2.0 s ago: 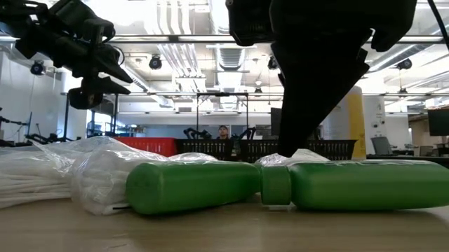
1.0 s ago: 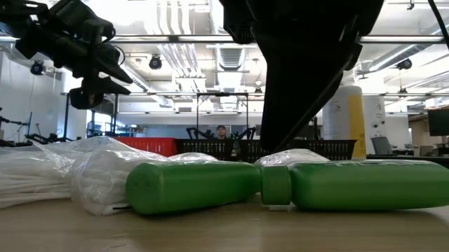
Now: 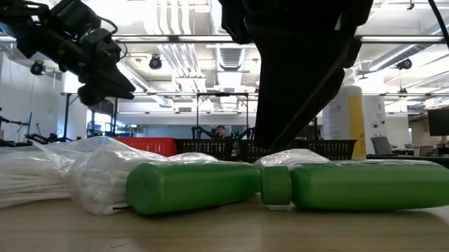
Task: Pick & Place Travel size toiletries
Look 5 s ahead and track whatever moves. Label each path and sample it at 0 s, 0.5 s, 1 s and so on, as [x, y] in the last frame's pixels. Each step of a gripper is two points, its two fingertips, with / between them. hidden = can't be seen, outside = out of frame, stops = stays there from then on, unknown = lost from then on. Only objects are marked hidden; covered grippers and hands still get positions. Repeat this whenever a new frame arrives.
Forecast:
robot's right gripper: [263, 145]/[279, 146] [263, 144]/[276, 145] [261, 143]/[274, 145] [257, 142]/[271, 144] [256, 142]/[269, 144] [254, 142]/[270, 144] [253, 141]/[271, 144] [256, 142]/[273, 146] [292, 123]/[283, 139] [269, 66]/[279, 105] [280, 76]/[281, 110]

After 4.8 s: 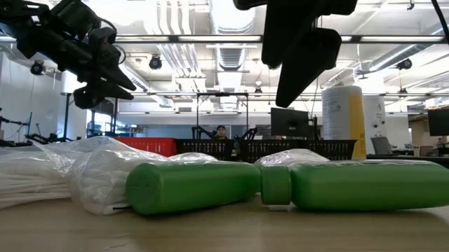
green shampoo bottle: [359, 185] [359, 185] [359, 185] [359, 185] [359, 185] [359, 185] [359, 185] [359, 185] [348, 184] [335, 183] [324, 172]
robot's right gripper: [270, 66]/[280, 105] [292, 78]/[285, 111] [385, 115]/[337, 133] [389, 158]/[338, 162] [446, 166]/[362, 173] [438, 174]/[367, 174] [433, 210]/[356, 191] [412, 224]/[349, 197] [404, 230]/[345, 201] [379, 218]/[349, 203] [373, 214]/[353, 204]

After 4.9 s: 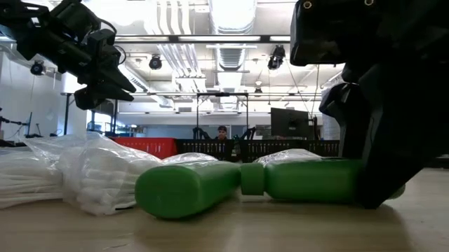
green shampoo bottle: [324, 181] [325, 135] [325, 90] [316, 89] [314, 118] hidden hidden hidden hidden hidden hidden
robot's right gripper: [374, 214]/[353, 204] [400, 138]/[392, 149] [328, 71]/[347, 78] [311, 98]/[327, 100] [310, 128]/[326, 127] [320, 141]/[337, 139] [301, 133]/[330, 131] [282, 109]/[316, 113] [287, 94]/[325, 106] [286, 99]/[342, 117] [252, 98]/[326, 127]

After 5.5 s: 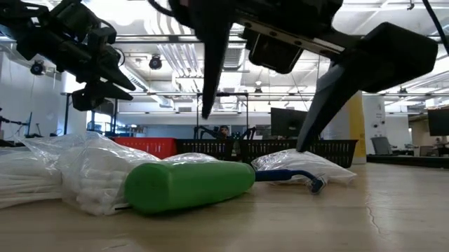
green shampoo bottle: [189, 186] [189, 186] [197, 187] [229, 191] [272, 173] [282, 68] [295, 91] [309, 114] [313, 138] hidden hidden
robot's right gripper: [208, 117]/[298, 150] [188, 148]/[272, 178] [182, 164]/[264, 193] [204, 188]/[272, 207] [231, 185]/[276, 195] [264, 75]/[289, 81] [297, 67]/[313, 67] [299, 111]/[311, 112] [304, 140]/[316, 141] [300, 141]/[318, 142] [290, 133]/[311, 135]

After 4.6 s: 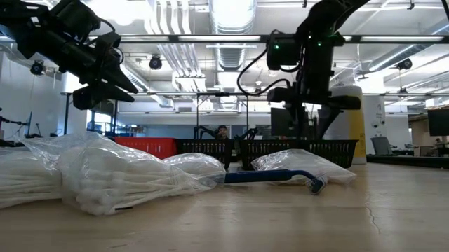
robot's right gripper: [299, 139]/[317, 141] [288, 132]/[310, 135] [285, 129]/[312, 133] [277, 120]/[307, 129] [237, 100]/[258, 117] [231, 82]/[248, 103] [246, 95]/[259, 119] [268, 152]/[271, 156] [274, 134]/[284, 140] [270, 113]/[297, 121] [258, 144]/[288, 149]

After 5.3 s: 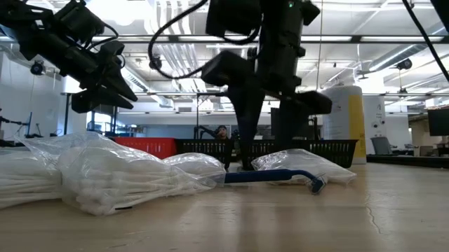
clear bag of cotton swabs: [302, 167] [305, 167] [298, 157] [283, 125] [267, 92] [251, 59] [259, 79] [263, 91] [260, 116] [257, 136] [257, 145]
robot's right gripper: [247, 149]/[275, 155] [261, 169]/[274, 170] [264, 161]/[265, 161] [236, 112]/[237, 113] [240, 52]/[241, 52] [234, 61]/[234, 61] [229, 69]/[229, 69] [250, 81]/[250, 81] [242, 111]/[242, 111] [246, 138]/[245, 138] [248, 145]/[246, 143]

